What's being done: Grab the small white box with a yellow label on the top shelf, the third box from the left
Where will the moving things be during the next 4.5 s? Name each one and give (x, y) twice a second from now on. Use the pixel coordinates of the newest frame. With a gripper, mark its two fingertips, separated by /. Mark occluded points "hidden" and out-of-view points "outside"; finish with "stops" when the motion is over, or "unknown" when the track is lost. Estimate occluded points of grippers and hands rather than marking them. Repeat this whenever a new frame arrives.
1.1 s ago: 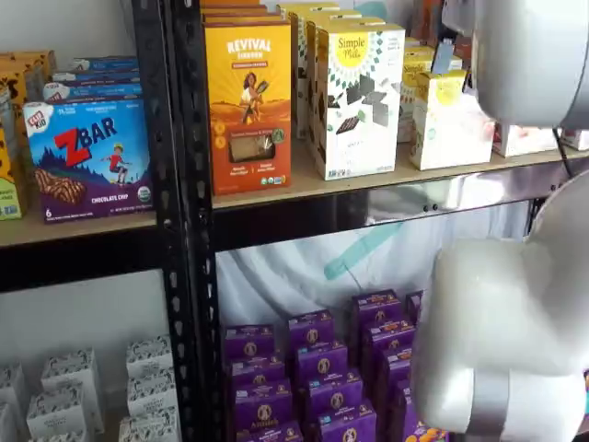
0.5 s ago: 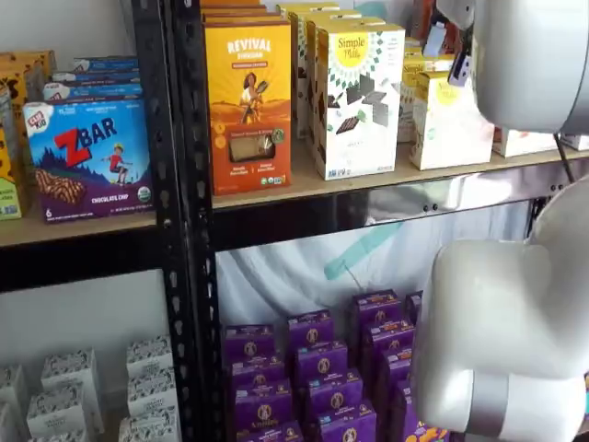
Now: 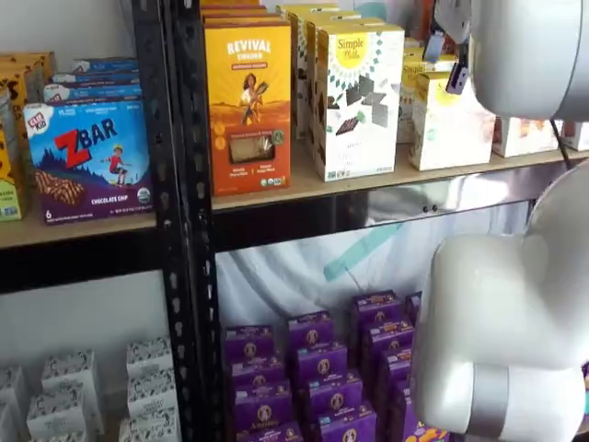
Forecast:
small white box with yellow label: (453, 120) (453, 120) (453, 120) (453, 120) (453, 120) (453, 120) (455, 120) (456, 120) (463, 119) (474, 120)
robot gripper: (430, 62)/(454, 93) (433, 74)/(457, 101) (437, 77)/(464, 104) (440, 78)/(467, 106) (441, 80)/(463, 107) (444, 83)/(460, 107) (446, 86)/(459, 106) (447, 87)/(459, 105) (453, 86)/(464, 104) (464, 86)/(476, 104)

